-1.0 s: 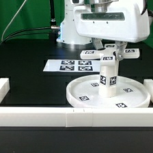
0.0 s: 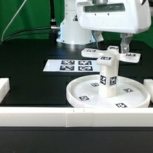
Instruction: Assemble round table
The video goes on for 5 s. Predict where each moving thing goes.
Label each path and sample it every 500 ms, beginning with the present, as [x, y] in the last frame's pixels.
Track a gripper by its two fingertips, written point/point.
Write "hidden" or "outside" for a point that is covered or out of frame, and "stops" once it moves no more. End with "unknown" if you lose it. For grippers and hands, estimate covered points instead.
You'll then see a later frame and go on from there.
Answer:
gripper: [103, 50]/[122, 53] [104, 50]/[123, 54] [105, 41]/[126, 43] [102, 42]/[130, 41] [100, 44]/[130, 40] [107, 45]/[130, 40] [109, 46]/[125, 40] [121, 46]/[121, 40] [121, 49]/[111, 42] [118, 52]/[103, 46] [117, 57]/[103, 50]

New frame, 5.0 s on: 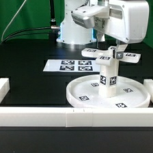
white cross-shaped table base: [111, 57] [110, 57] [108, 57] [105, 57] [106, 56] [108, 56] [109, 57] [109, 57] [110, 57] stops
white cylindrical table leg: [108, 81] [108, 81] [106, 80] [104, 80] [105, 80] [106, 80] [107, 80] [108, 81] [108, 82] stops
white round tabletop: [108, 93] [108, 93] [106, 93] [104, 92] [105, 92] [106, 92] [108, 93] [108, 94] [109, 94] stops
gripper: [117, 57]/[103, 50] [116, 59]/[103, 52] [112, 58]/[104, 53] [105, 58]/[107, 52] [101, 58]/[111, 53] [99, 57]/[116, 54] [100, 56]/[119, 55] [100, 56]/[119, 56] [104, 55]/[118, 57] [106, 55]/[114, 57] [105, 51]/[116, 54]

